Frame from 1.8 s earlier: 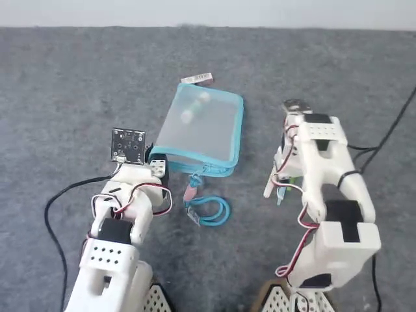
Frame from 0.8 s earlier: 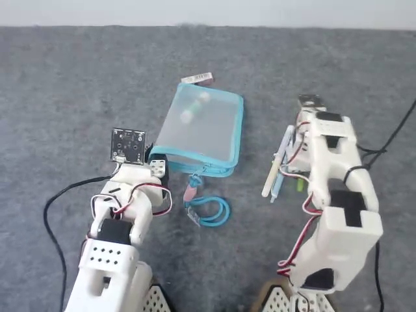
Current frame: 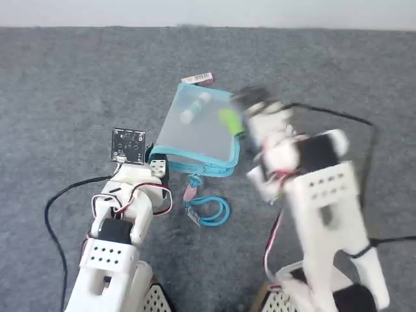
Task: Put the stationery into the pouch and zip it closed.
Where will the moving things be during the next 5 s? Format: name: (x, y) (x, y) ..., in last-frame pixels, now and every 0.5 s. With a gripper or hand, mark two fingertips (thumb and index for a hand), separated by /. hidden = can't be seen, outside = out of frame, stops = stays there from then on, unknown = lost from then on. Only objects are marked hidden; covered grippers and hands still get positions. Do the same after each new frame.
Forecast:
blue mesh zipper pouch: (201, 129) (194, 129) (191, 127) (188, 125) (193, 124) (208, 128) (223, 135) (221, 136) (214, 135) stops
green and black marker: (250, 144) (207, 181) (211, 178) (215, 175) (221, 169) (228, 161) hidden hidden (220, 125) stops
light blue pen: (283, 167) (283, 167) (283, 167) (283, 167) (283, 167) (283, 167) hidden hidden (283, 167) (287, 167) (293, 167)
green and white glue stick: (196, 107) (190, 107) (183, 104) (175, 102) (177, 102) (192, 105) (208, 109) (209, 109) (206, 108) stops
left gripper: (150, 146)/(153, 144) (142, 145)/(146, 143) (141, 145)/(145, 143) (140, 144)/(144, 142) (151, 146)/(155, 144) (176, 151)/(180, 150) (189, 157)/(192, 157) (180, 155)/(184, 154) (167, 150)/(170, 150) stops
right gripper: (256, 160)/(263, 155) (217, 191)/(222, 185) (221, 188)/(226, 182) (225, 185)/(230, 179) (231, 179)/(235, 173) (236, 168)/(242, 161) (233, 154)/(243, 146) (249, 159)/(261, 152) (268, 168)/(282, 165) (281, 172)/(292, 170) (290, 172)/(297, 171)

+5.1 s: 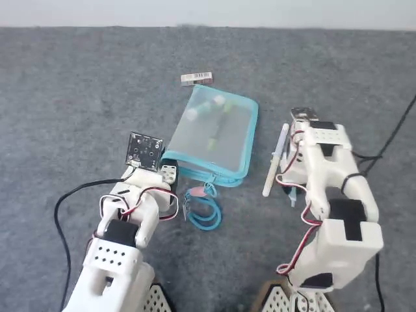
blue mesh zipper pouch: (213, 135) (213, 135) (200, 131) (193, 128) (192, 127) (186, 123) (181, 121) (187, 121) (187, 121) (184, 123) (184, 123)
green and black marker: (220, 125) (220, 125) (207, 123) (199, 120) (198, 120) hidden hidden (186, 111) (189, 111) stops
light blue pen: (294, 168) (257, 172) (241, 174) (214, 205) (225, 189) (200, 152) (176, 132) (179, 129) (180, 120) stops
cream and lilac pen: (276, 160) hidden (276, 160) (276, 160) (276, 160) (276, 160) (276, 160) (276, 160) (276, 160) (277, 160) (287, 148)
green and white glue stick: (205, 107) (205, 107) (192, 105) (183, 103) (182, 103) (170, 101) (162, 100) (165, 99) stops
left gripper: (164, 150)/(168, 149) (163, 149)/(167, 148) (147, 147)/(151, 146) (141, 146)/(145, 144) (141, 146)/(145, 144) (147, 147)/(151, 145) (149, 147)/(153, 145) (148, 146)/(152, 144) (145, 143)/(149, 142) (139, 141)/(143, 139) (137, 140)/(141, 139)
right gripper: (291, 172)/(298, 171) (259, 181)/(265, 175) (255, 194)/(261, 189) (238, 224)/(242, 218) (231, 198)/(237, 192) (208, 166)/(214, 161) (194, 139)/(205, 132) (233, 133)/(245, 128) (271, 159)/(284, 156) (272, 169)/(280, 169) (283, 156)/(291, 156)

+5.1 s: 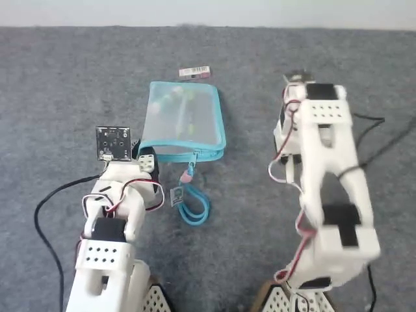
blue mesh zipper pouch: (184, 123) (184, 123) (184, 123) (186, 123) (194, 123) (197, 125) (200, 128) (227, 142) (235, 148) stops
green and black marker: (190, 112) (190, 112) (190, 112) (190, 112) hidden hidden (209, 119) (236, 129) (243, 133) stops
light blue pen: (182, 117) (182, 117) (182, 117) (184, 117) (191, 118) (196, 119) (201, 121) (229, 131) (235, 135) stops
cream and lilac pen: (289, 146) (253, 169) (222, 186) (213, 175) (211, 149) (201, 138) (192, 126) (219, 139) (227, 146) stops
green and white glue stick: (166, 99) (166, 99) (166, 99) (168, 100) (173, 102) (179, 102) (185, 103) (207, 114) (212, 119) stops
left gripper: (137, 140)/(141, 139) (137, 140)/(141, 139) (137, 140)/(141, 139) (142, 142)/(146, 140) (161, 147)/(165, 146) (158, 147)/(162, 146) (155, 147)/(159, 146) (200, 179)/(207, 181) (172, 166)/(194, 175) (148, 157)/(173, 164) (131, 151)/(154, 155)
right gripper: (286, 153)/(293, 152) (255, 177)/(261, 173) (227, 195)/(232, 189) (218, 183)/(223, 178) (224, 159)/(229, 153) (243, 146)/(252, 142) (263, 134)/(275, 131) (274, 151)/(286, 148) (276, 155)/(287, 153) (280, 169)/(292, 166) (285, 185)/(297, 183)

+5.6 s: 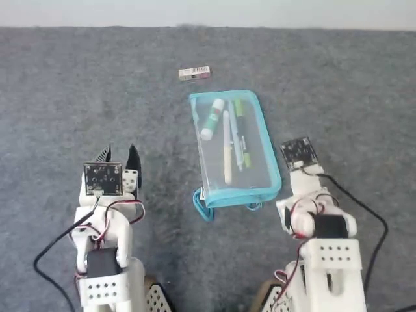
pink eraser with barcode: (195, 73) (195, 73) (195, 73) (195, 73) (195, 73) (195, 73) (195, 73) (195, 73) (186, 165) (183, 175) (183, 175)
left gripper: (110, 145)/(133, 144) (125, 172)/(140, 171) (128, 175)/(141, 174) stops
right gripper: (292, 205)/(304, 203) (311, 219)/(323, 220) (316, 227)/(328, 229) stops
human hand: outside outside outside outside outside outside outside (207, 73)/(202, 62) (194, 163)/(177, 163) (339, 79)/(317, 62) outside

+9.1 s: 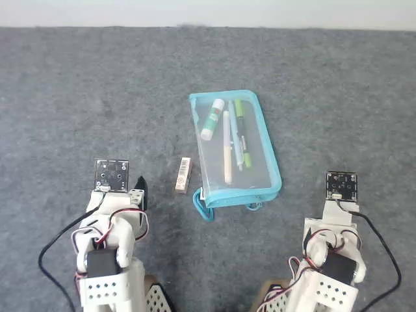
blue mesh zipper pouch: (235, 149) (235, 149) (235, 149) (235, 149) (235, 149) (235, 149) (235, 149) (235, 149) (232, 143) (229, 136) (229, 131)
green and black marker: (243, 133) (243, 133) (243, 133) (243, 133) (243, 133) (243, 133) (243, 133) (243, 133) (241, 129) (240, 123) (240, 119)
light blue pen: (235, 136) (235, 136) (235, 136) (235, 136) (235, 136) (235, 136) (235, 136) (235, 136) (234, 131) (232, 124) (232, 120)
cream and lilac pen: (227, 147) (227, 147) (227, 147) (227, 147) (227, 147) (227, 147) (227, 147) (227, 147) (224, 141) (222, 133) (222, 129)
green and white glue stick: (213, 120) (213, 120) (213, 120) (213, 120) (213, 120) (213, 120) (213, 120) (213, 120) (212, 114) (212, 106) (213, 102)
left gripper: (129, 177)/(142, 175) (129, 177)/(142, 175) (129, 178)/(142, 176) (121, 183)/(133, 182) (115, 186)/(127, 186) (149, 182)/(159, 186) (200, 186)/(210, 196) (213, 194)/(220, 201) (211, 191)/(215, 194) (203, 178)/(208, 180) (202, 173)/(206, 175)
right gripper: (315, 229)/(327, 231) (315, 229)/(327, 231) (314, 226)/(325, 228) (298, 208)/(310, 207) (270, 187)/(282, 183) (263, 189)/(274, 184) (281, 184)/(293, 181) stops

